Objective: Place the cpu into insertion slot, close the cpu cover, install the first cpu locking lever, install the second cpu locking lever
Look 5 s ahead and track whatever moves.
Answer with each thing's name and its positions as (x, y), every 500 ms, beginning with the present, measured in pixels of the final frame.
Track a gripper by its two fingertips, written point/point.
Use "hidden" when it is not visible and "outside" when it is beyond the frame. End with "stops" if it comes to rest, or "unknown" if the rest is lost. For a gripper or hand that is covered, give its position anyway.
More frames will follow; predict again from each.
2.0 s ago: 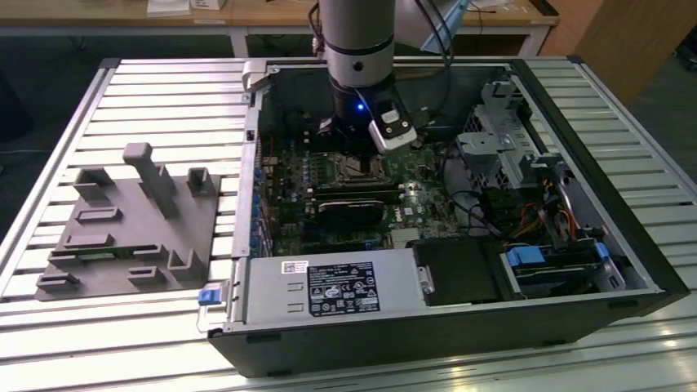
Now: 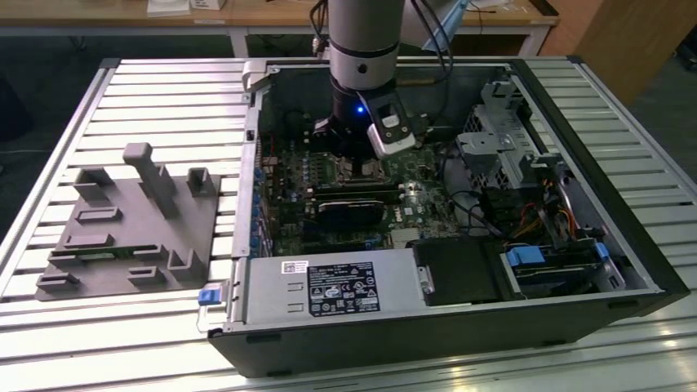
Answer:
gripper: (357, 177)/(356, 177) (355, 178)/(355, 178) (352, 179)/(352, 179) (349, 181)/(348, 180) (347, 181)/(347, 181) (346, 183)/(346, 183) (343, 183)/(343, 183) (340, 185)/(340, 184) (338, 185)/(337, 185) stops

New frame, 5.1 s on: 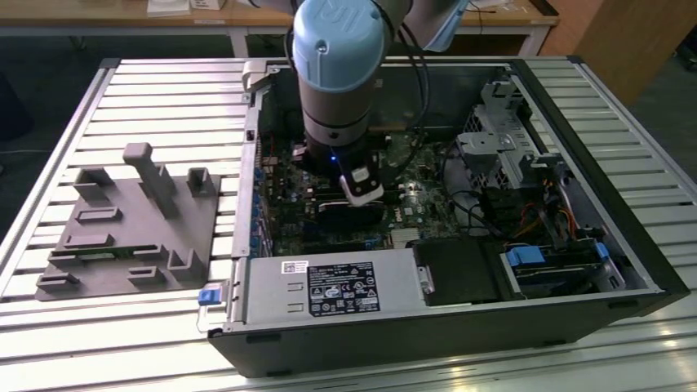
gripper: (335, 186)/(335, 186) (335, 187)/(334, 187) (335, 185)/(335, 185) (335, 180)/(335, 180) (337, 185)/(337, 185) (348, 187)/(347, 186) (355, 184)/(354, 184) (357, 179)/(357, 179) (359, 175)/(359, 175) (359, 171)/(359, 171) (359, 166)/(358, 166)

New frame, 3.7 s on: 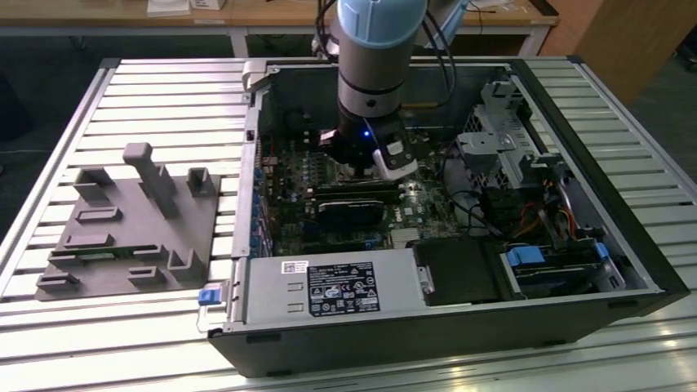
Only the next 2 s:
gripper: (359, 178)/(358, 178) (359, 173)/(359, 173) (359, 169)/(359, 169) (359, 165)/(358, 165) (359, 163)/(359, 163)

